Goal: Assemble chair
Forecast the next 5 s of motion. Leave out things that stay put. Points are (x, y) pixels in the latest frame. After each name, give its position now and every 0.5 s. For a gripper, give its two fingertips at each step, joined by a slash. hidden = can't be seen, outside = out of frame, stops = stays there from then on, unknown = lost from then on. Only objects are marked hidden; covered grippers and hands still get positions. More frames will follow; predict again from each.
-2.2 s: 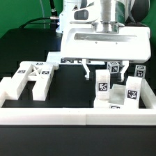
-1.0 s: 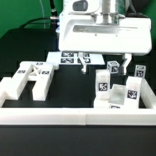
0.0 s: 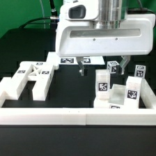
white chair leg: (103, 85) (102, 85) (102, 85) (102, 85) (103, 85) (106, 85) stops
white chair seat: (117, 99) (116, 99) (116, 99) (116, 99) (118, 99) (120, 99) stops
white chair leg: (133, 92) (132, 92) (132, 92) (132, 92) (134, 92) (137, 92) stops
gripper: (88, 75)/(117, 74) (89, 78)/(113, 77) (95, 77)/(108, 77) (96, 77)/(109, 78) (99, 76)/(110, 79) (102, 76)/(111, 80) (95, 76)/(118, 82) (91, 78)/(119, 80) (91, 80)/(119, 79) (92, 80)/(118, 77) (98, 80)/(111, 78)

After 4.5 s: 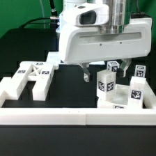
white chair leg: (106, 85) (106, 85) (107, 86) (107, 86) (109, 86) stops
white chair seat: (120, 99) (120, 100) (120, 100) (121, 100) (122, 100) stops
white chair leg: (137, 92) (137, 92) (137, 92) (138, 92) (140, 92) stops
gripper: (92, 80)/(118, 77) (98, 80)/(111, 78) (99, 79)/(112, 79) (103, 78)/(116, 79) (106, 77)/(117, 80) (99, 76)/(124, 82) (96, 78)/(125, 80) (95, 80)/(122, 78) (96, 81)/(121, 77) (103, 80)/(115, 79) (104, 79)/(117, 80)

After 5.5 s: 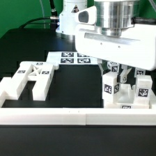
white chair leg: (111, 87) (113, 87) (114, 87) (115, 88) stops
gripper: (108, 78)/(119, 81) (110, 78)/(120, 82) (104, 77)/(130, 82) (102, 79)/(131, 80) (99, 81)/(128, 79) (103, 81)/(121, 79) (105, 80)/(118, 80) (107, 79)/(120, 81) (113, 78)/(123, 82) (112, 77)/(126, 83) (104, 78)/(130, 83)

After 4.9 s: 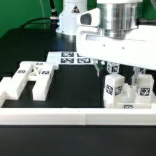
white chair leg: (114, 88) (114, 88) (114, 88) (114, 88) (114, 89) (112, 89) (111, 89) (112, 89) stops
gripper: (105, 78)/(130, 84) (100, 81)/(129, 82) (98, 83)/(125, 80) (101, 83)/(121, 79) (105, 82)/(116, 80) (105, 81)/(118, 81) (106, 80)/(119, 82) (111, 79)/(121, 83) (105, 78)/(128, 84) (98, 81)/(127, 83) (97, 83)/(125, 81)

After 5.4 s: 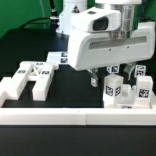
white chair leg: (113, 89) (113, 89) (113, 89) (113, 89) (111, 89) (108, 88) stops
white chair seat: (126, 99) (126, 100) (125, 100) (125, 100) (124, 100) (122, 99) stops
white chair leg: (144, 91) (143, 91) (143, 91) (143, 92) (142, 92) (139, 92) stops
gripper: (99, 85)/(123, 80) (104, 85)/(121, 80) (108, 84)/(117, 81) (106, 83)/(118, 82) (105, 82)/(119, 83) (104, 81)/(117, 83) (101, 79)/(116, 83) (97, 74)/(124, 80) (97, 67)/(124, 72) (98, 71)/(125, 75) (100, 80)/(125, 85)

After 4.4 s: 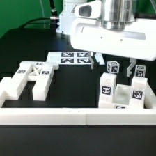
white chair leg: (108, 88) (108, 88) (108, 88) (108, 88) (108, 88) (105, 85) (101, 82) (96, 79) (91, 75) (86, 72) (91, 77)
white chair seat: (121, 99) (121, 99) (122, 99) (122, 99) (122, 99) (118, 97) (114, 93) (110, 88) (105, 83) (101, 78) (104, 79)
white chair leg: (138, 92) (138, 92) (139, 92) (139, 92) (139, 92) (135, 90) (131, 87) (126, 84) (121, 81) (117, 78) (122, 80)
gripper: (97, 69)/(124, 74) (100, 78)/(125, 82) (100, 84)/(124, 89) (98, 85)/(122, 90) (94, 90)/(118, 95) (99, 92)/(113, 95) (101, 91)/(110, 93) (99, 73)/(110, 74) (95, 69)/(105, 71) (88, 63)/(98, 65) (89, 66)/(98, 66)

